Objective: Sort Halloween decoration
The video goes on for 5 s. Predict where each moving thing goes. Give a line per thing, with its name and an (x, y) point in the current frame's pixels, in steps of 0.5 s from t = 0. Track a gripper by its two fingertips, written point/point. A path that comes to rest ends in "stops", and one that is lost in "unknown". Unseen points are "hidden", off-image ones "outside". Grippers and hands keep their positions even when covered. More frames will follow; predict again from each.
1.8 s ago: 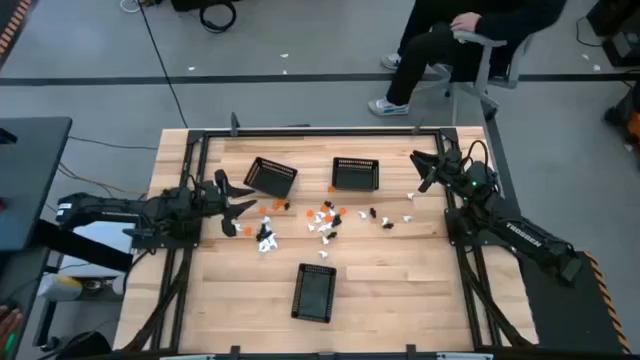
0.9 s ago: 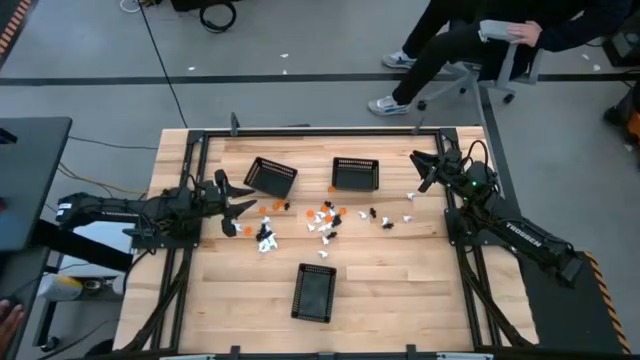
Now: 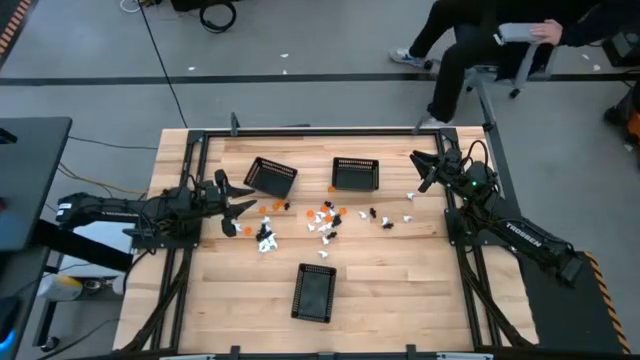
robot's left gripper: (256, 192)/(257, 202) (255, 191)/(257, 200) (252, 187)/(253, 195) (245, 179)/(245, 188) (253, 177)/(254, 186) (266, 182)/(269, 193) (277, 188)/(280, 202) stops
robot's right gripper: (410, 154)/(414, 151) (410, 154)/(413, 151) (414, 149)/(417, 146) (415, 150)/(416, 147) (412, 152)/(412, 146) (386, 179)/(388, 174) (386, 212)/(389, 201) (375, 217)/(380, 205) (370, 217)/(376, 206) (369, 216)/(374, 209) (371, 217)/(373, 215)

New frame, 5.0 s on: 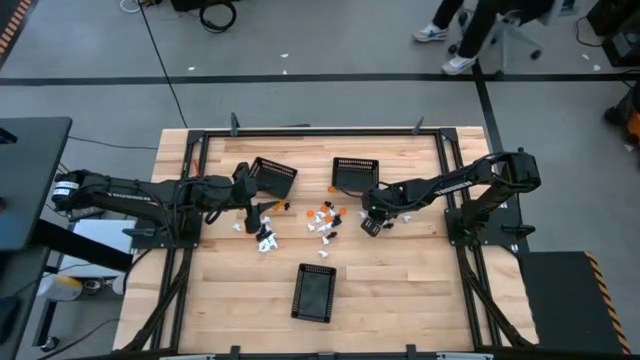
robot's right gripper: (371, 217)/(373, 215) (368, 217)/(370, 215) (353, 205)/(354, 203) (353, 182)/(354, 179) (344, 179)/(346, 177) (345, 180)/(348, 175) (347, 172)/(353, 163) (362, 163)/(368, 154) (375, 205)/(380, 196) (387, 222)/(391, 213) (388, 229)/(392, 219)

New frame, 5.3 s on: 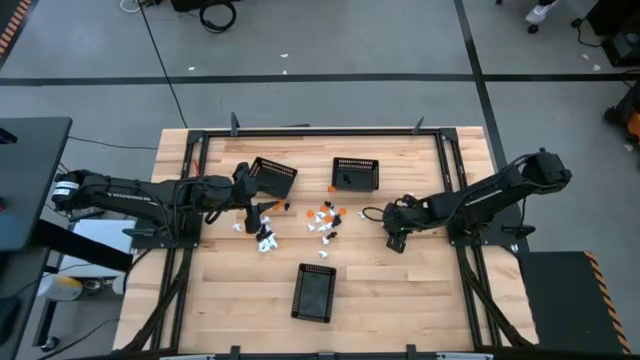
robot's left gripper: (276, 187)/(280, 202) (276, 187)/(280, 202) (276, 188)/(280, 202) (276, 188)/(280, 202) (276, 188)/(279, 202) (276, 188)/(279, 202) (276, 188)/(279, 202) (276, 188)/(279, 202) (276, 188)/(279, 202) (280, 201)/(282, 215) (295, 208)/(295, 220)
robot's right gripper: (387, 232)/(391, 223) (388, 232)/(389, 228) (384, 233)/(385, 230) (368, 221)/(368, 218) (347, 187)/(347, 184) (351, 178)/(352, 176) (352, 180)/(354, 176) (352, 175)/(356, 168) (356, 171)/(361, 163) (365, 183)/(371, 174) (370, 194)/(376, 185)

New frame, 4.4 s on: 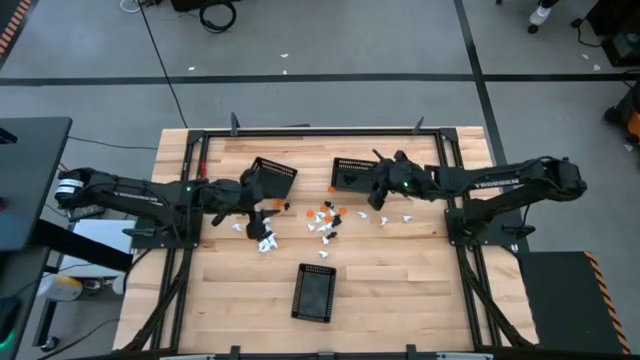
robot's left gripper: (278, 197)/(281, 211) (291, 208)/(292, 221) (307, 211)/(305, 223) (312, 219)/(308, 229) (312, 224)/(309, 233) (312, 228)/(311, 230) (313, 226)/(312, 229) (311, 224)/(310, 227) (305, 216)/(305, 219) (302, 192)/(302, 195) (287, 179)/(287, 182)
robot's right gripper: (363, 179)/(369, 170) (369, 191)/(376, 182) (370, 198)/(376, 189) stops

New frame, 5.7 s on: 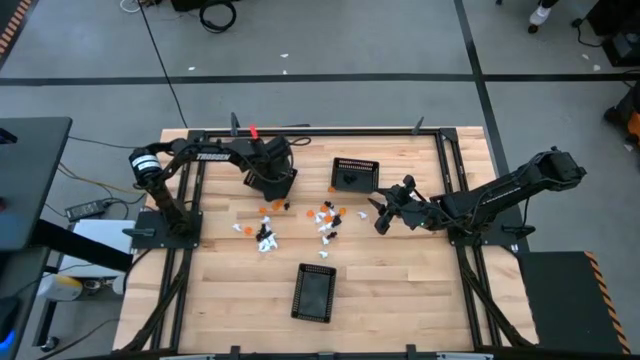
robot's left gripper: (274, 179)/(275, 181) (272, 176)/(275, 184) (291, 171)/(293, 182) (315, 206)/(314, 217) (320, 216)/(318, 227) (319, 217)/(317, 227) (316, 218)/(315, 225) (315, 219)/(314, 224) (316, 218)/(315, 222) (315, 207)/(314, 211) (296, 180)/(296, 185)

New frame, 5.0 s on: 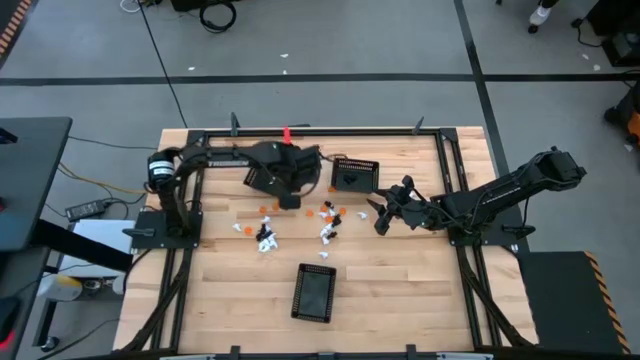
robot's left gripper: (296, 180)/(296, 185) (282, 172)/(283, 177) (282, 176)/(283, 180) (283, 177)/(284, 184) (280, 172)/(283, 181) (255, 196)/(259, 206) (236, 223)/(237, 233) (240, 223)/(242, 233) (258, 227)/(259, 236) (272, 240)/(272, 250) (277, 238)/(274, 247)

